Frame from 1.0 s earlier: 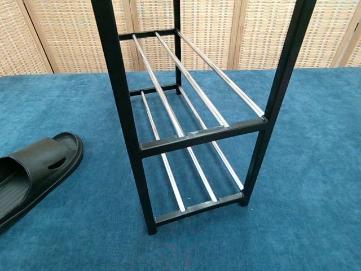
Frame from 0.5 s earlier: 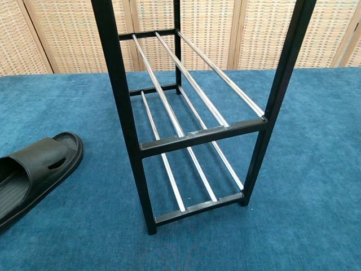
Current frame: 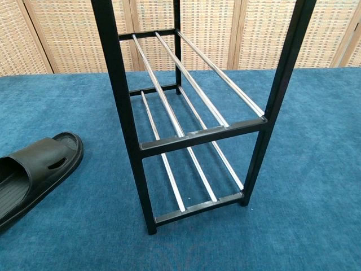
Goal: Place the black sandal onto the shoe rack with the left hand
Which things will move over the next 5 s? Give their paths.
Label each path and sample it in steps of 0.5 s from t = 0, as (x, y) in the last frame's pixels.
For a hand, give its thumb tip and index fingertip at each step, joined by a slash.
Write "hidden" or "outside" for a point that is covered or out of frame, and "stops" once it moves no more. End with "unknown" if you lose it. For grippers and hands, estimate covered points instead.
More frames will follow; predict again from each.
black sandal: (30, 178) (30, 178) (30, 178) (33, 168) (31, 156) (31, 155) (30, 155) (30, 155) (30, 155) (34, 152) (24, 132)
left robot hand: outside (0, 223)/(5, 204) (0, 253)/(23, 242) (0, 217)/(10, 212) outside outside (0, 147)/(7, 103) (0, 156)/(25, 116) (0, 163)/(40, 123) (1, 167)/(38, 128) (0, 151)/(23, 112)

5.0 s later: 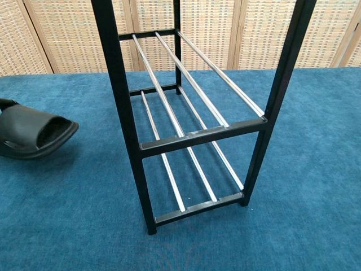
black sandal: (24, 132) (29, 100) (60, 91) (101, 98) (116, 91) (128, 90) (138, 93) (140, 95) (142, 98) stops
left robot hand: (0, 151)/(23, 112) (3, 124)/(24, 80) (45, 111)/(55, 72) (86, 116)/(93, 81) (103, 108)/(108, 75) (115, 107)/(120, 74) (123, 109)/(130, 79) (124, 109)/(132, 78) (118, 108)/(132, 74) (108, 110)/(120, 72) (61, 108)/(79, 64)

